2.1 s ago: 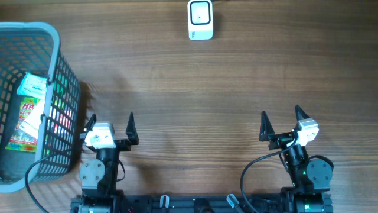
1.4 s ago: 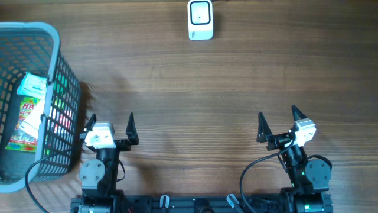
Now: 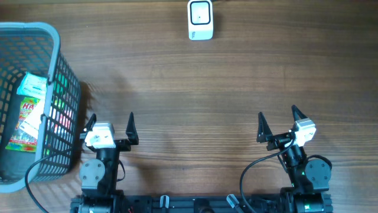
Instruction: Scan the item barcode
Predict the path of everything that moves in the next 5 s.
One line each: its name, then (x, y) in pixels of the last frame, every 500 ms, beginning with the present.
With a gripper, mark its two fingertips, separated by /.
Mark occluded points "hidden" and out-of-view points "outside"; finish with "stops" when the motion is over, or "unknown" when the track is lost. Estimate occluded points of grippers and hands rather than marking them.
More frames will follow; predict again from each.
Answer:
left gripper: (94, 114)/(132, 112) (96, 111)/(134, 110) (85, 102)/(127, 101) (72, 66)/(126, 68) (21, 60)/(52, 58) (2, 90)/(20, 99) (24, 98)/(32, 114) (31, 94)/(38, 109) (35, 96)/(40, 114) (40, 99)/(40, 120) (40, 103)/(38, 122)

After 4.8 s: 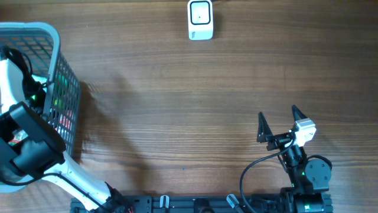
small white box: hidden hidden hidden (111, 84) (125, 88) (144, 100) stops
green Haribo candy bag: (27, 125) (27, 125) (26, 126) (25, 127) (25, 127) (25, 127) hidden (25, 127) (25, 127) (21, 114) (26, 74)
left gripper: (40, 101)/(39, 121) (41, 106)/(37, 124) (13, 90)/(18, 110) (67, 76)/(69, 99) (131, 76)/(123, 98) (145, 67)/(126, 96) (79, 36)/(84, 55) (19, 86)/(32, 109) (27, 106)/(29, 130) (35, 114)/(34, 124) outside

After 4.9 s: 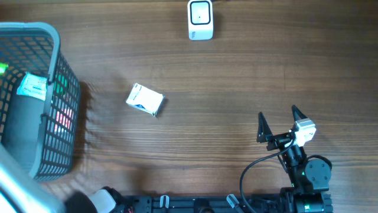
green Haribo candy bag: (1, 69) (126, 97) (203, 114) (206, 115) (206, 115) stops
small pink packet: (63, 121) (63, 121) (63, 121) (63, 121) (63, 119) (63, 113) (71, 108) (113, 102) (155, 96) (173, 108) (173, 117)
left gripper: outside outside (204, 84)/(216, 90) (101, 72)/(113, 89) (11, 91)/(17, 118) (35, 97)/(38, 118) (63, 101)/(63, 117) (109, 95)/(105, 111) (154, 90)/(147, 105) (169, 92)/(159, 110) (74, 75)/(77, 89)

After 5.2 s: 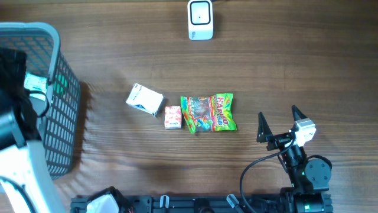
jar with green lid: (61, 85) (61, 85) (61, 85) (53, 88) (34, 106) (24, 133) (23, 144) (22, 146) (22, 147) (23, 144) (25, 140)
left gripper: (12, 62)/(25, 71) (50, 62)/(46, 89) (56, 70)/(51, 94) (54, 77)/(46, 98) (37, 93)/(26, 114) (23, 111)/(18, 135) (21, 110)/(19, 139) (20, 117)/(12, 141) (27, 127)/(17, 150) (27, 124)/(18, 147) (23, 112)/(16, 137)

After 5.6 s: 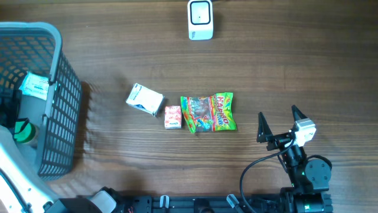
left gripper: (19, 98)/(13, 124) (39, 108)/(25, 129) (33, 120)/(18, 138) (38, 112)/(20, 133) (34, 116)/(17, 135) (39, 125)/(21, 143) (38, 121)/(21, 140) (40, 110)/(24, 129) (33, 99)/(18, 120) (63, 86)/(50, 106) (172, 80)/(161, 97)

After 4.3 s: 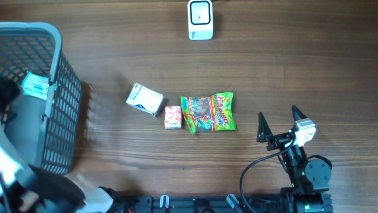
green Haribo candy bag: (209, 113) (209, 113) (209, 113) (209, 113) (209, 113) (209, 113) (209, 113) (209, 113) (209, 113) (209, 113) (211, 125)
light teal wipes pack: (37, 86) (37, 86) (37, 86) (37, 86) hidden (37, 86) hidden (26, 76) (76, 45) (178, 59) (208, 95)
left gripper: (19, 89)/(6, 109) (128, 83)/(117, 101) (238, 77)/(227, 92) (241, 66)/(224, 84) (56, 44)/(47, 68) (35, 68)/(28, 95) (41, 74)/(36, 96) (35, 75)/(31, 88) (86, 53)/(81, 62) (182, 62)/(180, 71) (212, 92)/(209, 101)

